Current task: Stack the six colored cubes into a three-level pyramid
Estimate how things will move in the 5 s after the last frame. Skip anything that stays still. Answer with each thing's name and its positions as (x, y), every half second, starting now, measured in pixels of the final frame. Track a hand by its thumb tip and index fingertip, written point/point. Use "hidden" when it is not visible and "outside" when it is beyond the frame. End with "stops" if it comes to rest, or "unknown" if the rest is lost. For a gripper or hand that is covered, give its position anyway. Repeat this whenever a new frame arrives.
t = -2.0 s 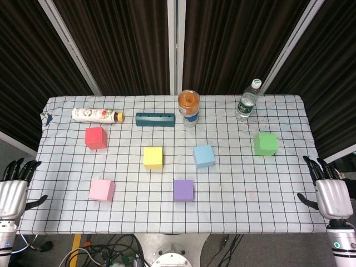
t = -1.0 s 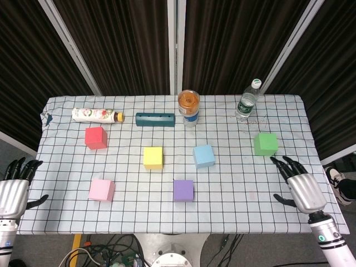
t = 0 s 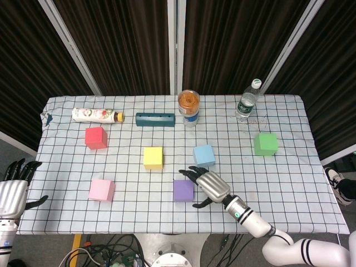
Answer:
purple cube: (183, 190) (181, 183) (181, 161) (180, 156) (174, 157) (171, 157) stops
right robot hand: (192, 205)/(179, 171) (184, 194)/(169, 164) (184, 173)/(171, 141) (183, 166)/(170, 135) (177, 167)/(165, 136) (174, 167)/(161, 137) (172, 168)/(160, 137) (172, 168)/(160, 137) (171, 168)/(159, 138) (174, 167)/(161, 140) (175, 167)/(162, 139)

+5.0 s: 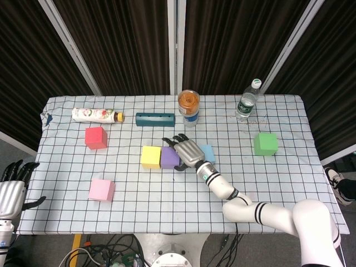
red cube: (96, 138) (96, 138) (96, 138) (96, 138) (96, 138) (96, 138) (96, 138) (96, 138) (97, 138) (100, 138) (117, 151)
left robot hand: (46, 197)/(39, 163) (46, 197)/(39, 164) (46, 197)/(39, 164) (46, 197)/(39, 164) (47, 196)/(41, 162) (54, 192)/(49, 159) (67, 177)/(66, 145) (80, 156)/(80, 128) (91, 146)/(92, 124) (98, 145)/(97, 126) (115, 160)/(116, 139)
right robot hand: (175, 167)/(162, 139) (173, 167)/(161, 138) (172, 168)/(160, 139) (172, 168)/(159, 139) (177, 168)/(166, 138) (205, 166)/(195, 133) (227, 165)/(219, 131) (247, 170)/(243, 134) (255, 172)/(254, 135) (257, 172)/(257, 135) (260, 174)/(260, 136)

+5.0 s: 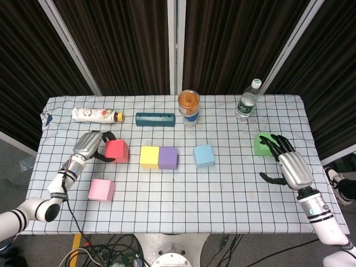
red cube: (117, 151) (127, 157) (132, 158) (133, 158) (135, 158) (135, 158) (136, 157) stops
left robot hand: (115, 160)/(116, 139) (126, 166)/(126, 146) (132, 166)/(132, 146) (132, 166)/(132, 146) (134, 166)/(135, 147) (134, 166)/(135, 147) (135, 166)/(137, 146) (136, 166)/(140, 142) (136, 165)/(140, 137) stops
right robot hand: (260, 174)/(260, 136) (264, 175)/(264, 137) (265, 175)/(265, 138) (266, 174)/(267, 138) (267, 174)/(268, 137) (267, 174)/(269, 137) (268, 175)/(271, 137) stops

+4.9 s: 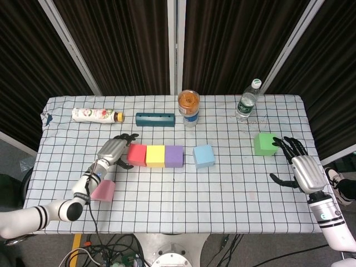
pink cube: (102, 190) (102, 190) (102, 190) (102, 190) (102, 190) (102, 190) (102, 190) (102, 190) (102, 189) (104, 171) (123, 149)
left robot hand: (133, 166)/(139, 135) (135, 164)/(140, 140) (138, 164)/(141, 142) (138, 165)/(141, 142) (137, 166)/(141, 139) (122, 163)/(125, 132) (95, 182)/(99, 152) (97, 199)/(102, 168) (104, 201)/(107, 175) (109, 181)/(110, 159) (128, 159)/(131, 136)

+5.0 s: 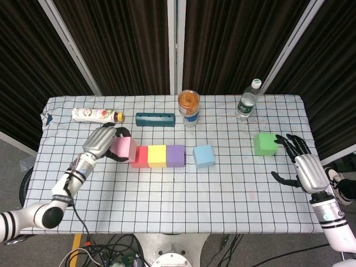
pink cube: (123, 149) (140, 146) (144, 147) (144, 147) (144, 147) (147, 147) (148, 150) stops
left robot hand: (128, 159)/(131, 136) (145, 155)/(149, 133) (147, 156)/(149, 129) (143, 158)/(151, 129) (144, 157)/(153, 132) (149, 156)/(153, 134) (150, 159)/(155, 137) (149, 159)/(154, 136) (149, 160)/(155, 133) (141, 160)/(148, 127) (111, 152)/(111, 114)
right robot hand: (271, 172)/(276, 135) (273, 172)/(278, 135) (275, 172)/(280, 135) (275, 172)/(281, 135) (276, 172)/(282, 134) (277, 171)/(283, 134) (277, 172)/(284, 135) (277, 171)/(284, 134) (278, 171)/(284, 134) (273, 172)/(277, 135) (251, 172)/(246, 137)

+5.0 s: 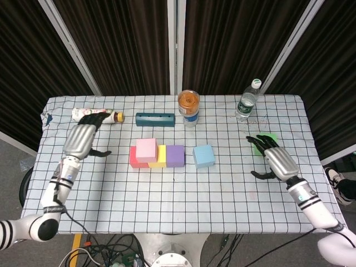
light blue cube: (204, 156) (204, 156) (204, 155) (204, 150) (181, 148) (173, 148) (167, 149) (166, 149) stops
left robot hand: (111, 152)/(111, 114) (80, 169)/(76, 133) (77, 176)/(73, 140) (77, 177)/(72, 140) (75, 179)/(69, 142) (74, 180)/(68, 143) (73, 181)/(66, 144) stops
right robot hand: (251, 172)/(246, 137) (216, 167)/(205, 135) (206, 164)/(194, 136) (205, 159)/(196, 127) (181, 157)/(174, 125) (174, 157)/(166, 126) (169, 157)/(159, 127) (168, 158)/(158, 128) stops

